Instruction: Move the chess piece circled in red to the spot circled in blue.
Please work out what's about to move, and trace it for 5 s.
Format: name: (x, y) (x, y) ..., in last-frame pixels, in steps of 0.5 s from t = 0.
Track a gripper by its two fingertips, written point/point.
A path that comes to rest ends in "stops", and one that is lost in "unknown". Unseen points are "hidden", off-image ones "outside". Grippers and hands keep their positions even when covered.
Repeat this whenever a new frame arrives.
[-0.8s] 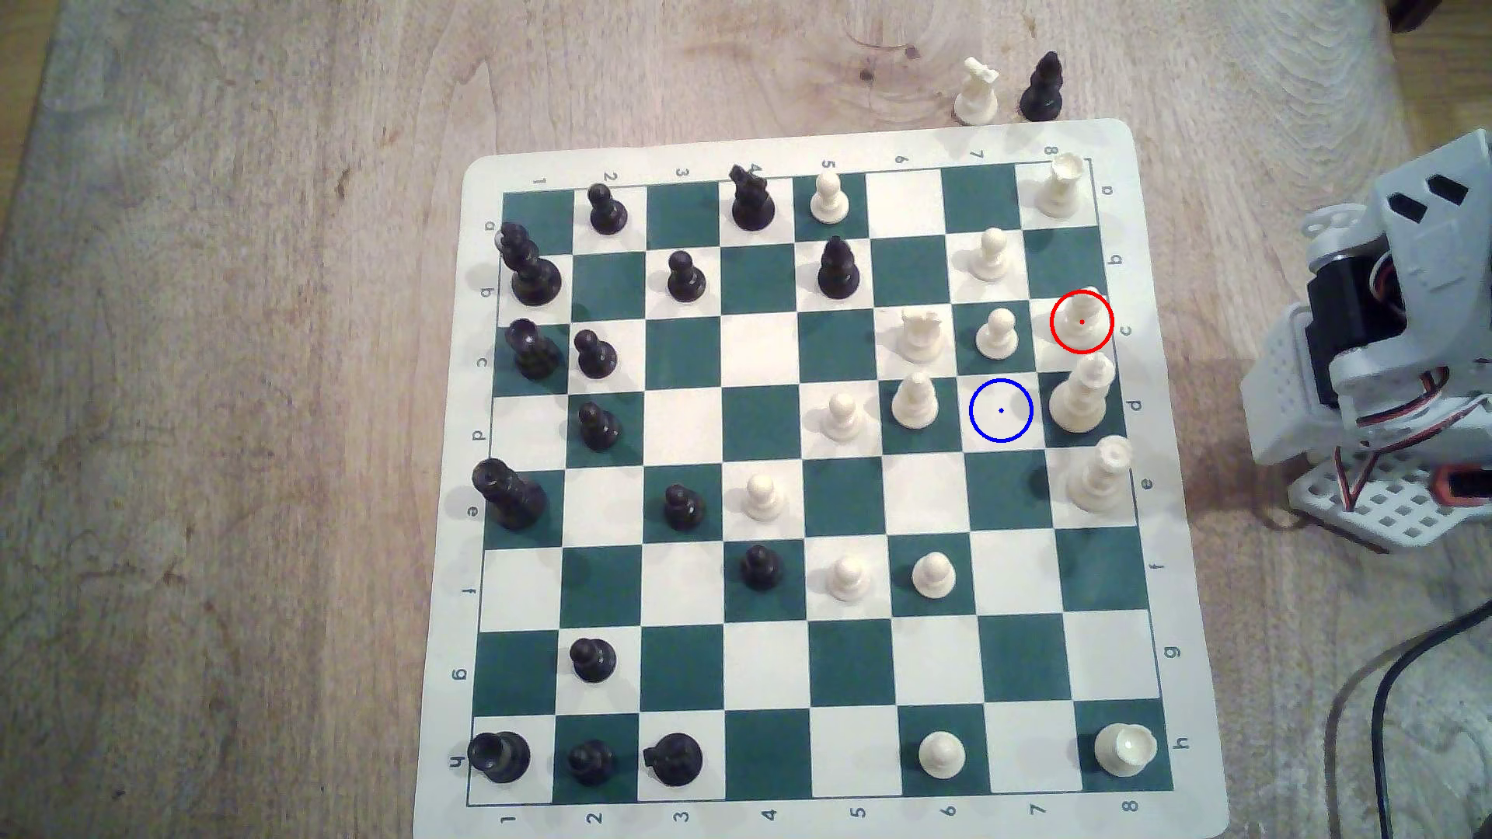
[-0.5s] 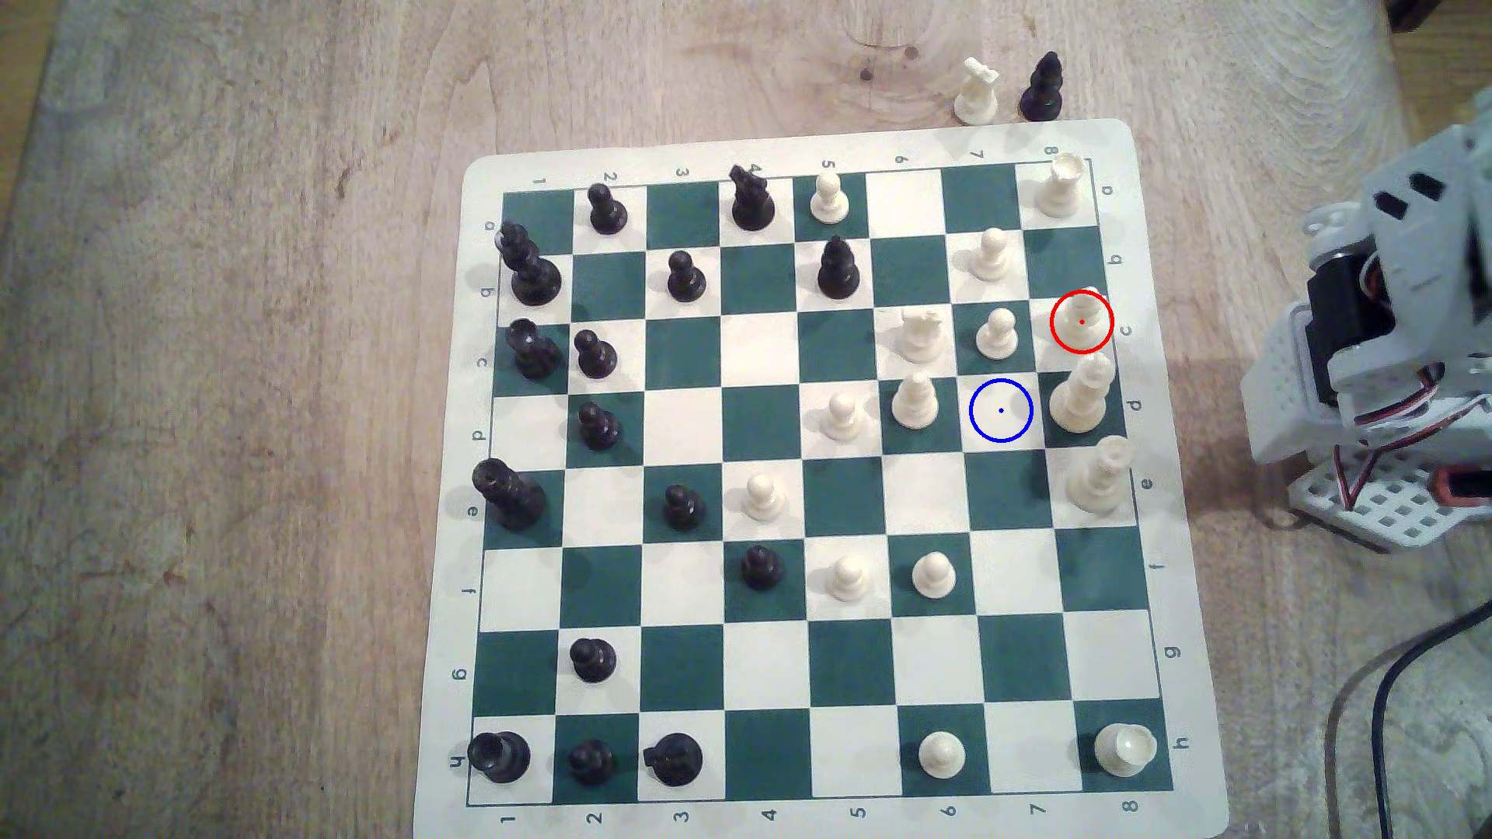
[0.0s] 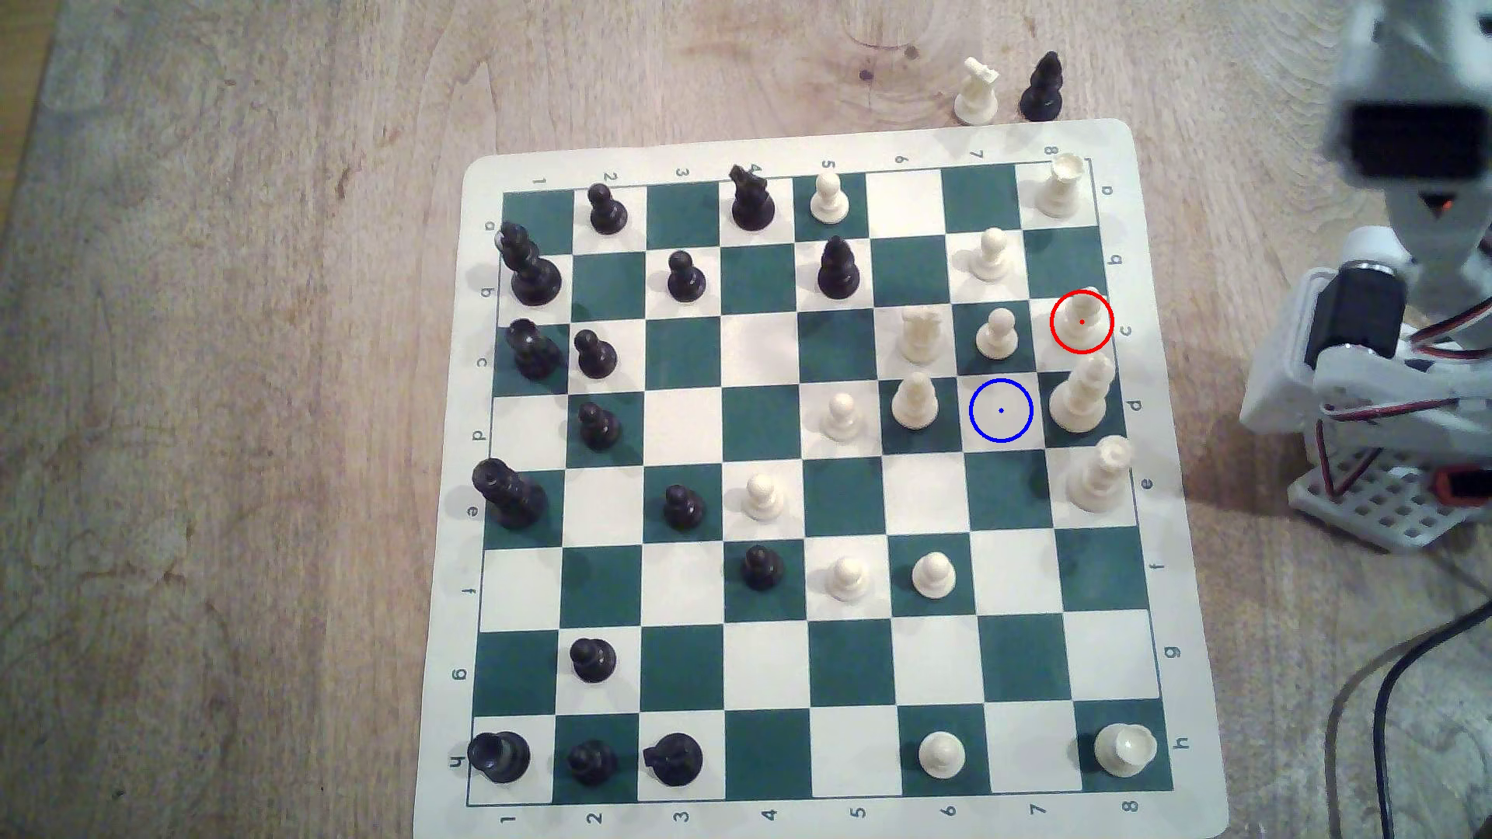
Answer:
white chess bishop: (1079, 317) (1079, 317) (1079, 317) (1079, 317) (1079, 317) (1079, 317) (1079, 317) (1079, 317) (1079, 317) (1082, 315) (1063, 273)
gripper: outside outside (1161, 135)/(1135, 166) (1192, 254)/(1165, 284) (1137, 261)/(1112, 292) (1105, 287)/(1082, 318) (1098, 306)/(1080, 334) (1091, 298)/(1072, 325) (1093, 300)/(1082, 316) (1098, 304)/(1090, 316) (1104, 237)/(1095, 250)

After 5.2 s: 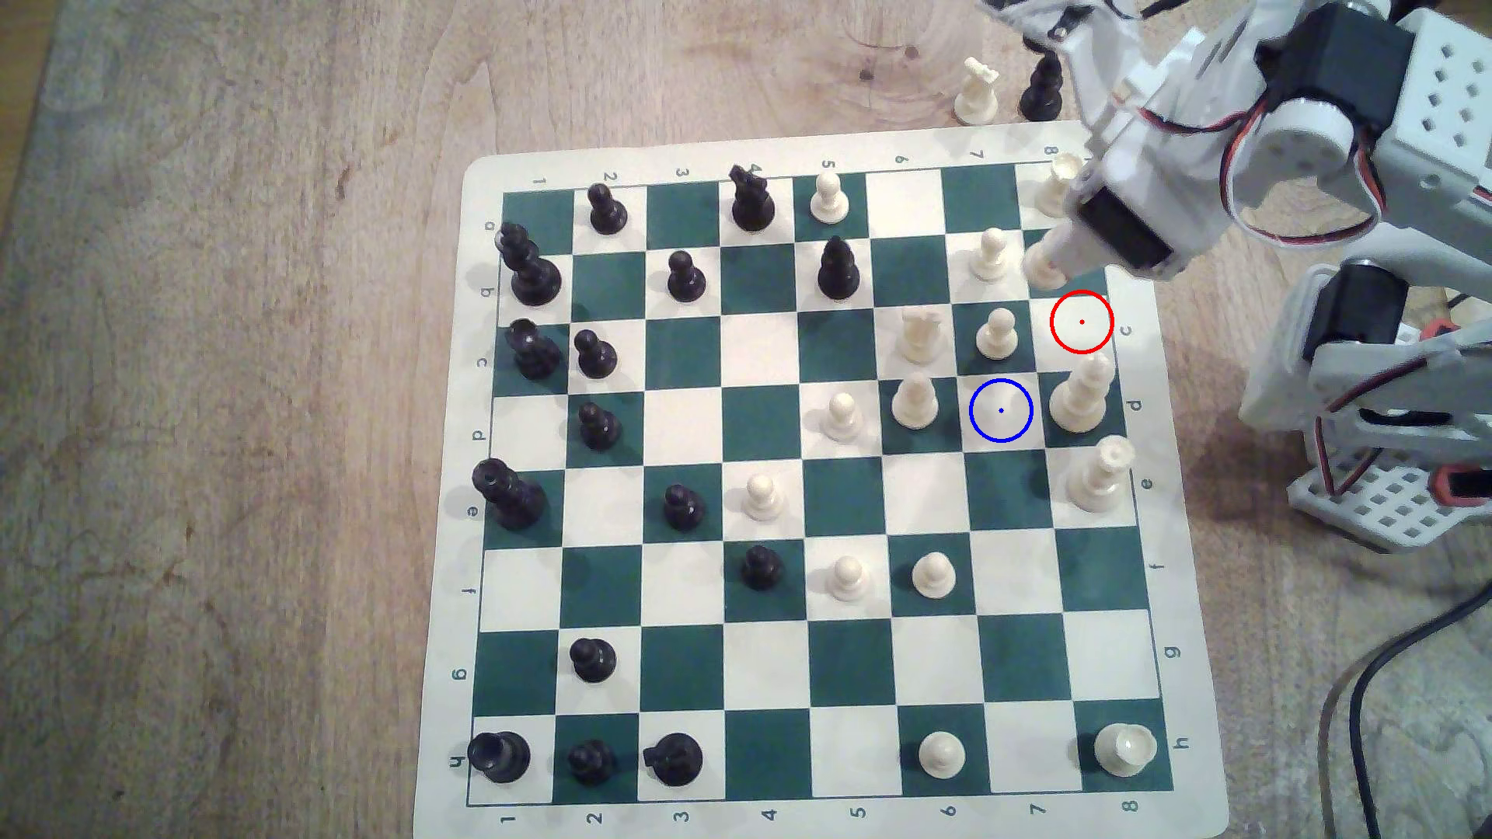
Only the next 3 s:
white chess bishop: (1056, 256) (1000, 350) (1002, 401) stops
gripper: (1079, 239)/(1072, 253) (1019, 341)/(1015, 356) (1018, 389)/(1015, 403) (1015, 391)/(1012, 405) (1014, 383)/(1010, 398) (1016, 387)/(1013, 402) (1011, 384)/(999, 436)

